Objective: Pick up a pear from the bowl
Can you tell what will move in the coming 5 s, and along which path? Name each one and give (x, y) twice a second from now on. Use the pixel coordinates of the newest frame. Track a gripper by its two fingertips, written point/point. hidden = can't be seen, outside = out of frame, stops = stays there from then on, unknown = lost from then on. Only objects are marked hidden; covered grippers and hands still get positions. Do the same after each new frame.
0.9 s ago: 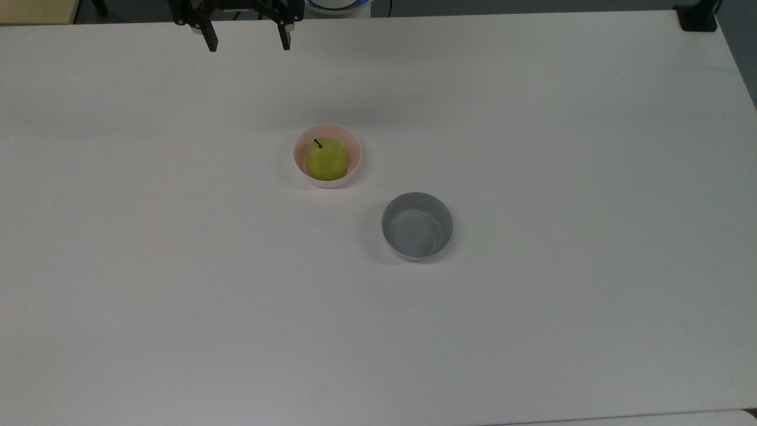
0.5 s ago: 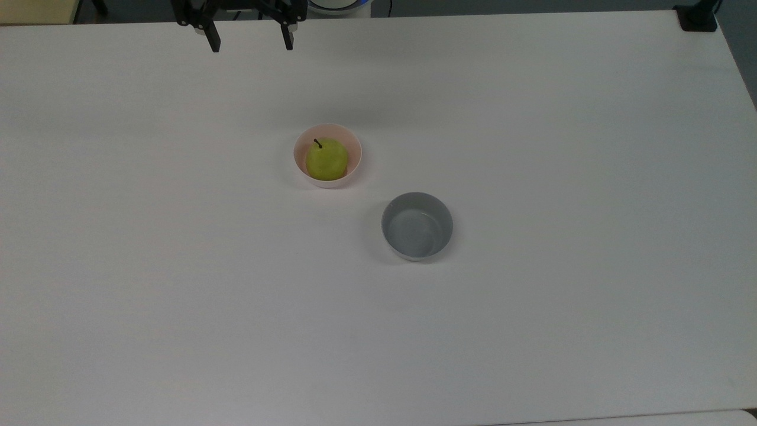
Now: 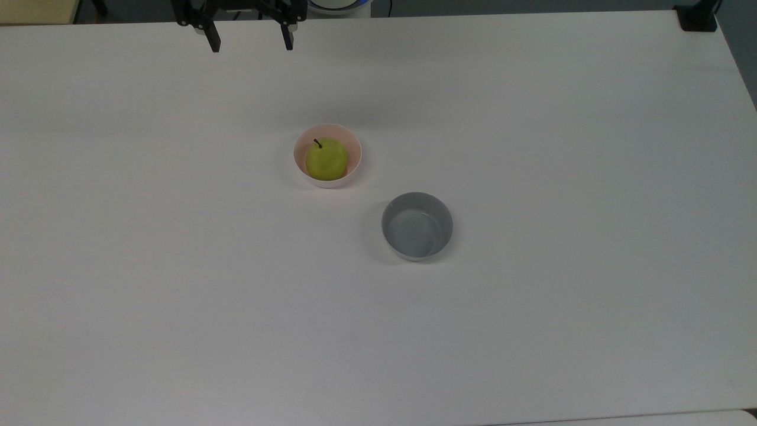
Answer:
green pear: (326, 160) (326, 160) (326, 160) (326, 160) (326, 160) (326, 160) (326, 160) (326, 157) (324, 152) (315, 146) (291, 140)
black robot gripper: (216, 51)/(290, 49) (216, 58)/(289, 50) (242, 76)/(309, 64) (272, 121)/(332, 107) (289, 148)/(344, 132) (300, 161)/(349, 147) (311, 162)/(343, 153) (311, 158)/(342, 150) (309, 150)/(337, 143) (300, 140)/(326, 134) (274, 133)/(301, 127)

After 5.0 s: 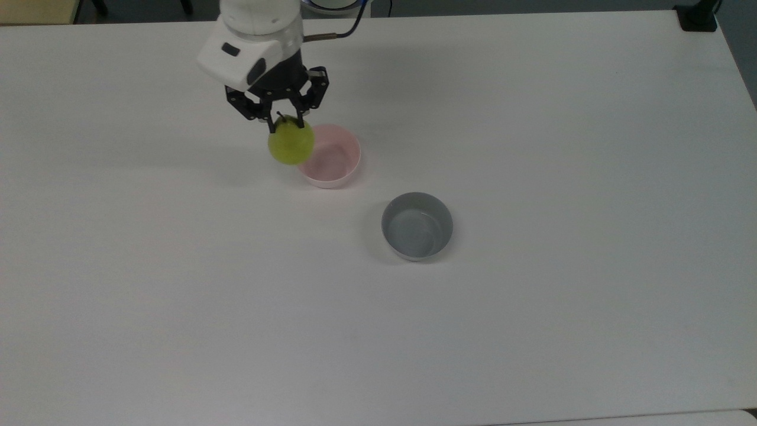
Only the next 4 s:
green pear: (291, 140) (218, 141) (165, 161) (152, 171) stops
black robot gripper: (273, 133)/(300, 127) (196, 133)/(226, 128) (141, 154)/(170, 149) (128, 163)/(157, 159) (114, 163)/(157, 159) (94, 153)/(155, 147) (131, 91)/(202, 90) (201, 31)/(275, 32) (224, 30)/(298, 28)

